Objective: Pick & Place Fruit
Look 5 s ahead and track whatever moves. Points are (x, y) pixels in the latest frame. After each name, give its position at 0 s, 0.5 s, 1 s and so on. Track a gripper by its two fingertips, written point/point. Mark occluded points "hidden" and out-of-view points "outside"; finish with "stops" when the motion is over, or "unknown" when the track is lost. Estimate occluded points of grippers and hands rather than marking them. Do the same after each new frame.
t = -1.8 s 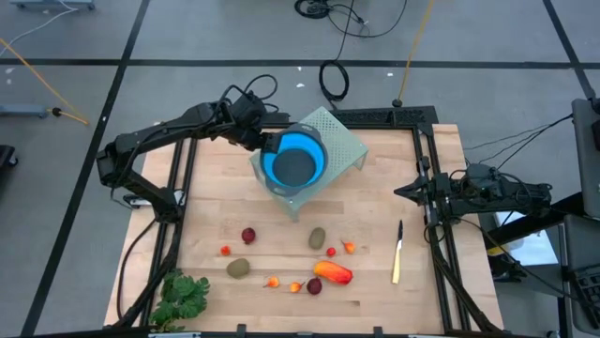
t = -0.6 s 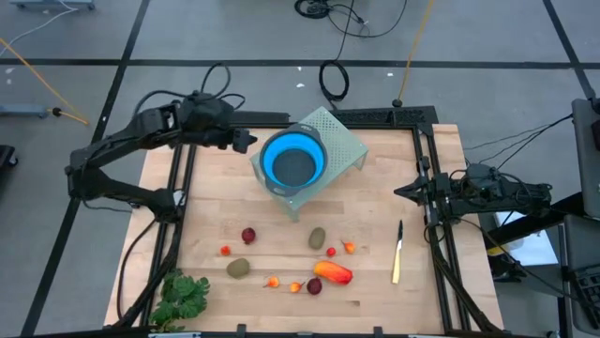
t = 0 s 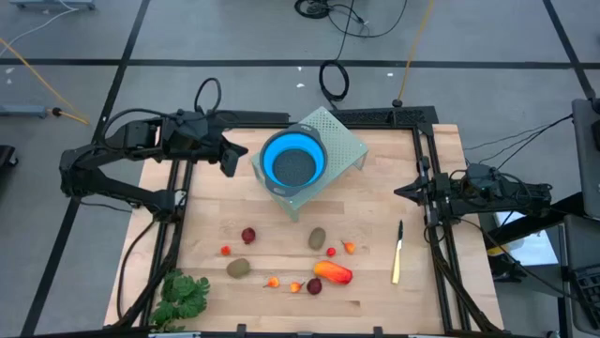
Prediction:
robot's left gripper: (248, 150)/(249, 150) (249, 152)/(249, 152) (256, 162)/(256, 162) (248, 175)/(248, 175) (233, 180)/(233, 180) (222, 184)/(222, 184) (213, 185)/(213, 186) (211, 188)/(211, 189) (211, 191)/(211, 192) (215, 192)/(215, 192) (223, 195)/(223, 195)
robot's right gripper: (394, 192)/(394, 192) (394, 192)/(394, 192) (394, 192)/(394, 192) (393, 190)/(393, 190) (376, 192)/(376, 192) (367, 199)/(367, 199) (356, 223)/(356, 223) (339, 255)/(339, 255) (327, 278)/(327, 278) (329, 279)/(329, 279) (331, 275)/(331, 275)

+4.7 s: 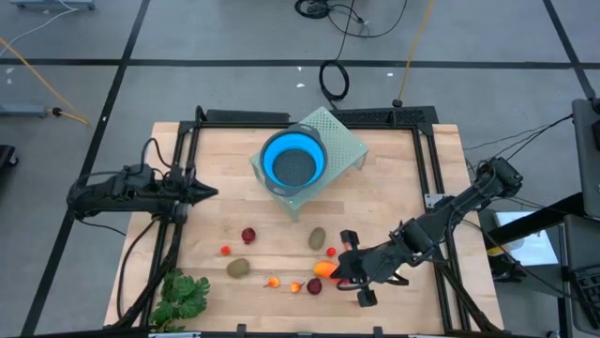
robot's left gripper: (219, 192)/(219, 192) (223, 195)/(223, 196) (223, 201)/(223, 201) (228, 208)/(228, 209) stops
robot's right gripper: (331, 277)/(331, 277) (332, 272)/(332, 272) (331, 270)/(331, 270) (329, 267)/(329, 267) (332, 278)/(332, 278) (341, 276)/(341, 276) (336, 279)/(336, 279) (340, 277)/(342, 271) (342, 281)/(345, 269) (342, 283)/(346, 270) (338, 283)/(345, 261)

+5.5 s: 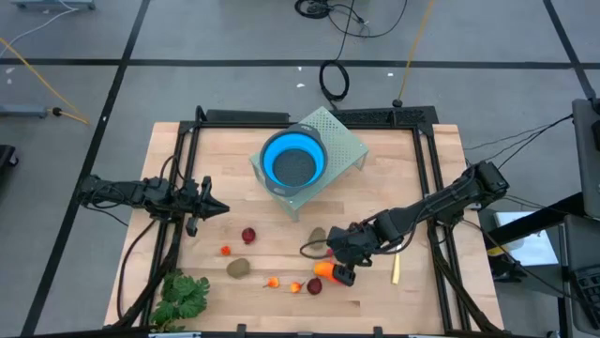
red-orange mango: (333, 272) (333, 272) (333, 272) (333, 272) (333, 272) (333, 272) (333, 272) (333, 271) (334, 268) (338, 262) (341, 256)
robot's right gripper: (332, 275)/(341, 253) (332, 284)/(338, 260) (333, 284)/(338, 260) (330, 286)/(336, 262) (330, 285)/(336, 261) (330, 285)/(335, 261) (330, 284)/(335, 261) (330, 283)/(335, 260) (333, 279)/(337, 265) (335, 283)/(339, 269) (340, 267)/(345, 254)

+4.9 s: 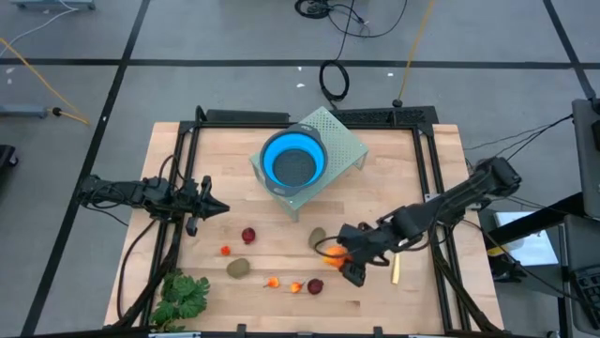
red-orange mango: (341, 257) (339, 252) (327, 254) (324, 250) (349, 236) (370, 214) (380, 202) (383, 199) (380, 209) (381, 214) (390, 220)
robot's left gripper: (229, 208)/(228, 210) (229, 208)/(228, 209) (229, 208)/(228, 209) (229, 208)/(228, 209) (229, 206)/(229, 207) (230, 198)/(229, 199) stops
robot's right gripper: (340, 270)/(345, 257) (342, 264)/(347, 251) (320, 272)/(322, 258) (317, 267)/(317, 253) (346, 245)/(339, 236) (367, 218)/(358, 215) (383, 199)/(370, 201) (383, 200)/(370, 201) (376, 218)/(366, 208) (369, 224)/(367, 206) (367, 226)/(366, 207)

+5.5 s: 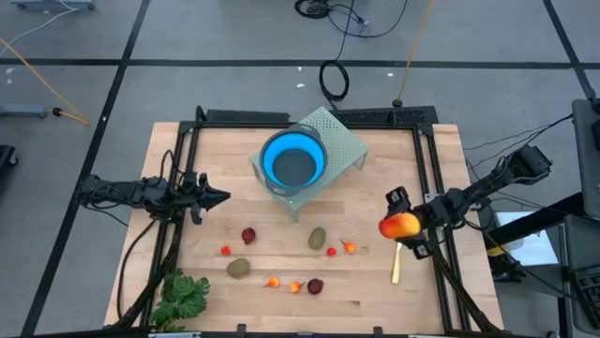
red-orange mango: (399, 225) (397, 223) (378, 221) (360, 223) (369, 223) (376, 198) (374, 167) (367, 142) (363, 128) (352, 131) (334, 126)
robot's right gripper: (396, 238)/(386, 219) (406, 243)/(389, 230) (369, 230)/(361, 218) (354, 232)/(353, 221) (364, 234)/(366, 219) (370, 205)/(376, 192) (367, 170)/(376, 156) (358, 140)/(367, 125) (358, 129)/(368, 115) (343, 134)/(352, 118) (325, 130)/(334, 113)

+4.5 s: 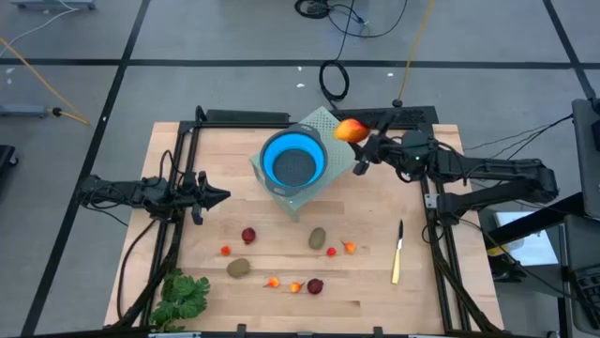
red-orange mango: (352, 131) (334, 126) (315, 133) (307, 142) (301, 148) (297, 152) (294, 153) (292, 156) (291, 159) (291, 160) (294, 166)
robot's right gripper: (343, 134)/(352, 118) (325, 130)/(334, 113) (307, 138)/(313, 121) (299, 148)/(304, 132) (294, 161)/(298, 145) (293, 160)/(296, 145) (288, 164)/(292, 151) (288, 166)/(291, 153) (287, 169)/(290, 156) stops

